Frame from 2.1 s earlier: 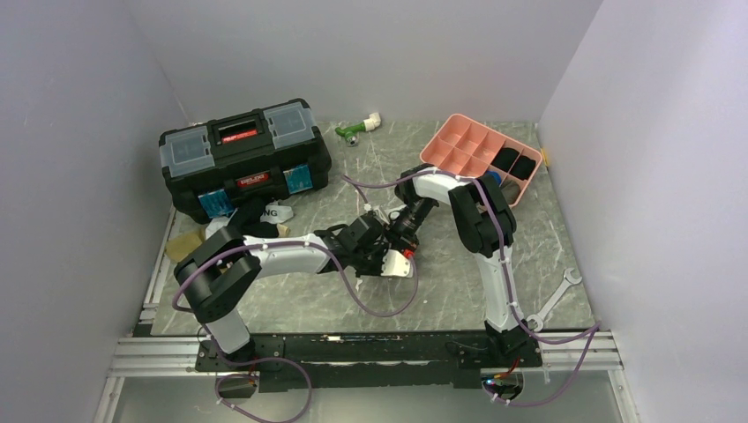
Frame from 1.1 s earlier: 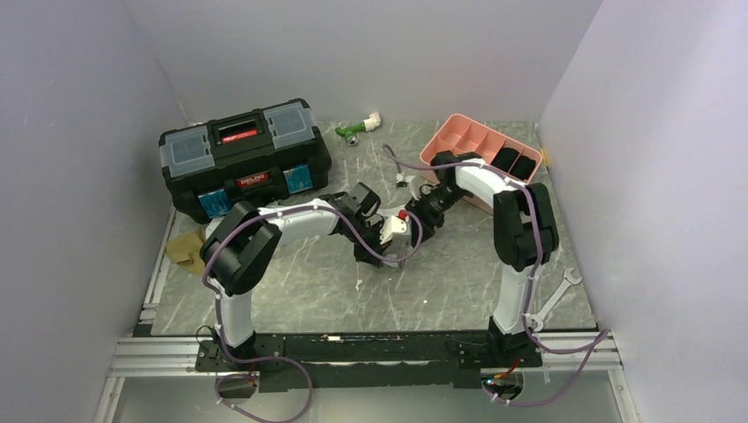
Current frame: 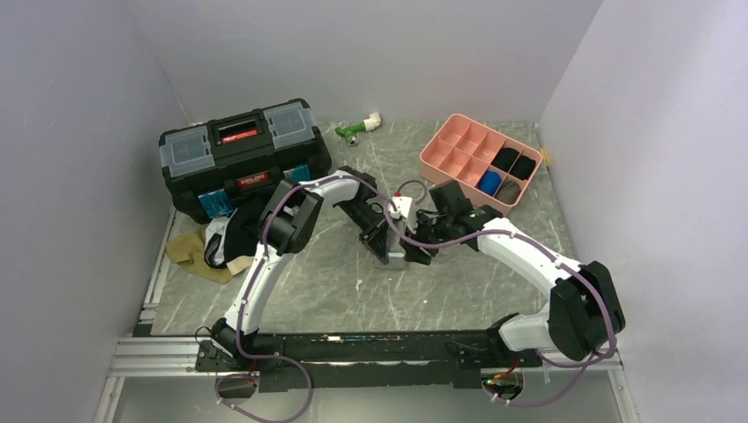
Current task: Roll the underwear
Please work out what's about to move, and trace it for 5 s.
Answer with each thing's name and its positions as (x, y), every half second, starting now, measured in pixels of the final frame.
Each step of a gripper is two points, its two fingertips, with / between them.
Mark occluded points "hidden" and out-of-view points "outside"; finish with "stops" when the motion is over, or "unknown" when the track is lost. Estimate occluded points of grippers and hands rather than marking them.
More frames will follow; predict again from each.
robot's left gripper: (387, 263)/(387, 263) (387, 262)/(387, 262) (387, 262)/(387, 262) (386, 263)/(387, 262) (377, 260)/(381, 260) (355, 253)/(361, 255) (319, 239)/(327, 248) (342, 240)/(346, 260) (379, 247)/(377, 270) (383, 250)/(381, 271) (384, 262)/(384, 263)
robot's right gripper: (405, 258)/(410, 240) (395, 272)/(395, 252) (396, 270)/(396, 254) (396, 263)/(396, 259) (396, 263)/(396, 261) stops

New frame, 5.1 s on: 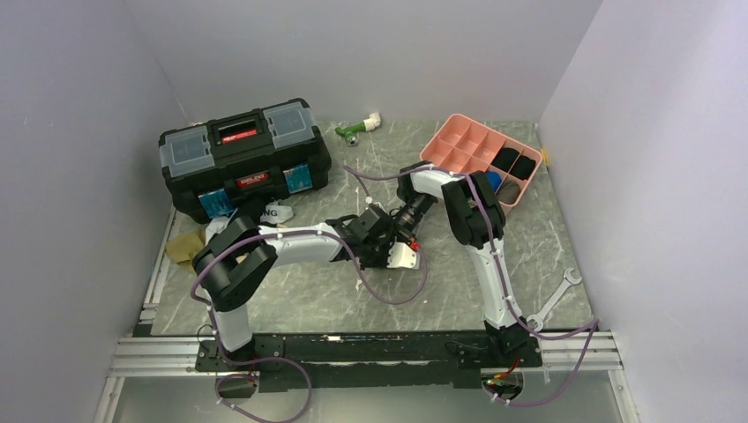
robot's right gripper: (392, 267)/(393, 266) (403, 252)/(404, 248) (425, 245)/(428, 239) (424, 249)/(429, 239) (407, 264)/(410, 247) (397, 270)/(398, 250) (394, 268)/(395, 252) (393, 271)/(394, 254) (392, 275)/(392, 257) (391, 272)/(391, 265) (390, 271)/(391, 268)

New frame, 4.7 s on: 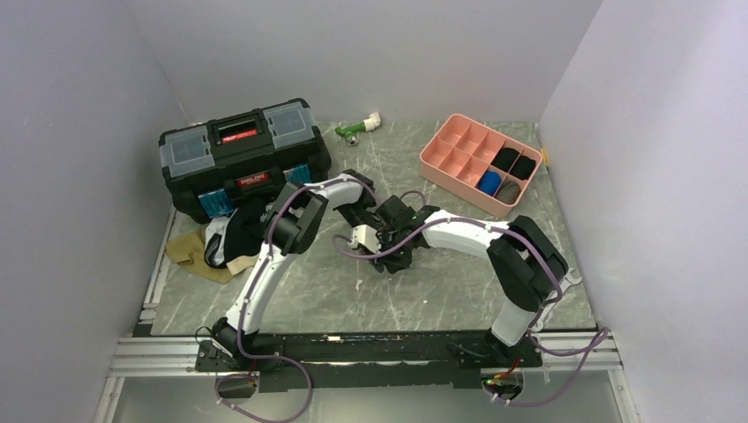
robot's left gripper: (383, 271)/(383, 271) (377, 266)/(380, 266) (358, 256)/(362, 258) (326, 237)/(332, 243) (331, 233)/(337, 252) (376, 244)/(376, 269) (382, 251)/(381, 273) (382, 265)/(382, 267) (381, 263)/(381, 266) (381, 261)/(381, 264) (382, 256)/(383, 257)
robot's right gripper: (390, 269)/(391, 268) (390, 271)/(390, 268) (391, 272)/(391, 269) (392, 271)/(393, 269) (390, 268)/(391, 267) (390, 268)/(391, 267) (391, 268)/(391, 267) (392, 268)/(392, 266) (397, 257)/(399, 251) (423, 245)/(428, 237) (422, 244)/(427, 232)

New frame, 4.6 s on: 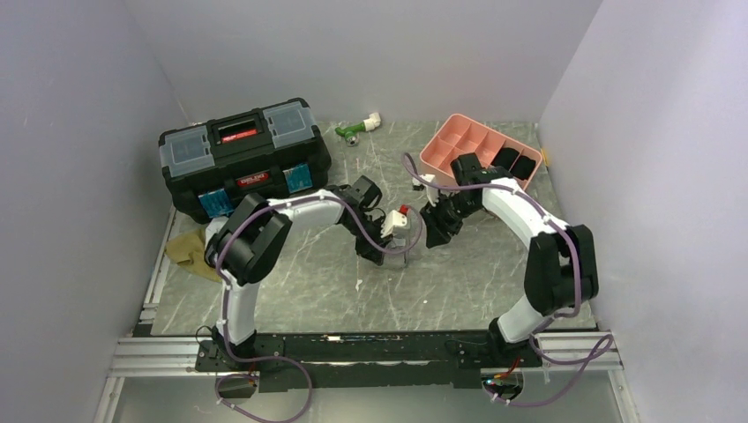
grey underwear: (397, 240) (396, 240) (394, 240) hidden hidden hidden (382, 243) (384, 244) (385, 244) stops
robot's left gripper: (381, 260)/(381, 263) (382, 255)/(382, 256) (382, 255)/(382, 255) (382, 255)/(382, 256) (382, 256)/(382, 257) (378, 255)/(379, 257) (362, 250)/(364, 252) (337, 241)/(341, 247) (340, 237)/(344, 252) (374, 239)/(375, 267) (379, 240)/(380, 266)
robot's right gripper: (427, 245)/(432, 236) (415, 247)/(420, 234) (397, 261)/(399, 246) (392, 261)/(393, 245) (390, 254)/(390, 252) (389, 256)/(389, 254) (389, 256)/(389, 254) (390, 253)/(390, 252) (389, 251)/(389, 250) (387, 256)/(388, 256) (388, 257)/(388, 257)

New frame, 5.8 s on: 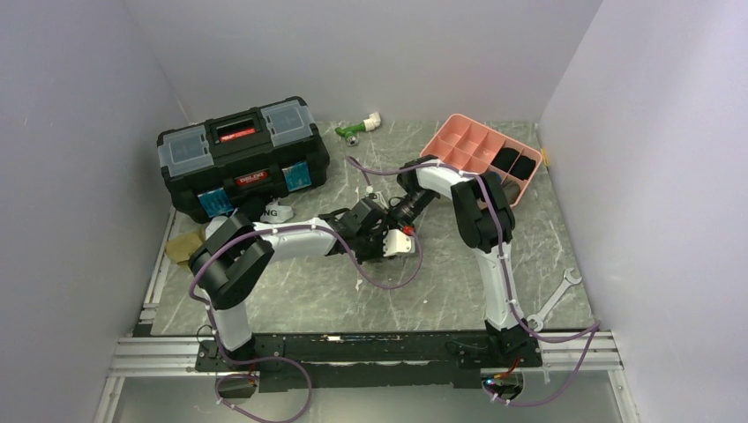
robot's right gripper: (389, 257)/(390, 256) (404, 252)/(406, 247) (422, 238)/(427, 228) (428, 226)/(448, 204) (421, 220)/(440, 202) (409, 241)/(423, 215) (398, 257)/(405, 228) (394, 256)/(398, 229) (392, 254)/(394, 227) (391, 253)/(391, 237) (392, 252)/(392, 244)

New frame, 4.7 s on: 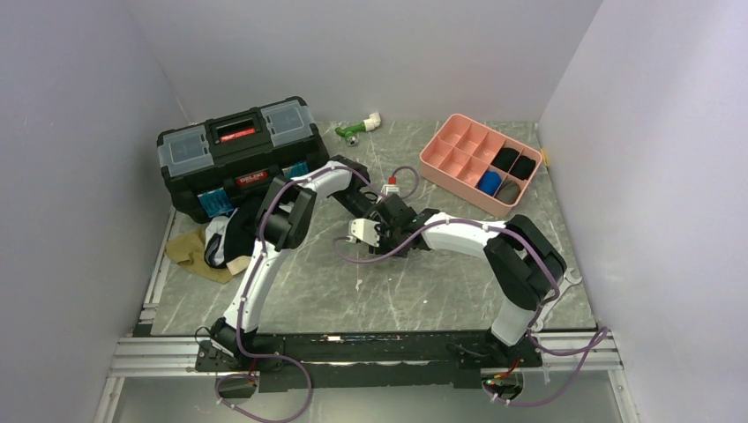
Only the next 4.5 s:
robot's left gripper: (384, 249)/(384, 250) (379, 246)/(381, 249) (368, 237)/(371, 244) (354, 225)/(360, 233) (350, 222)/(356, 237) (369, 233)/(373, 257) (384, 237)/(384, 265) stops

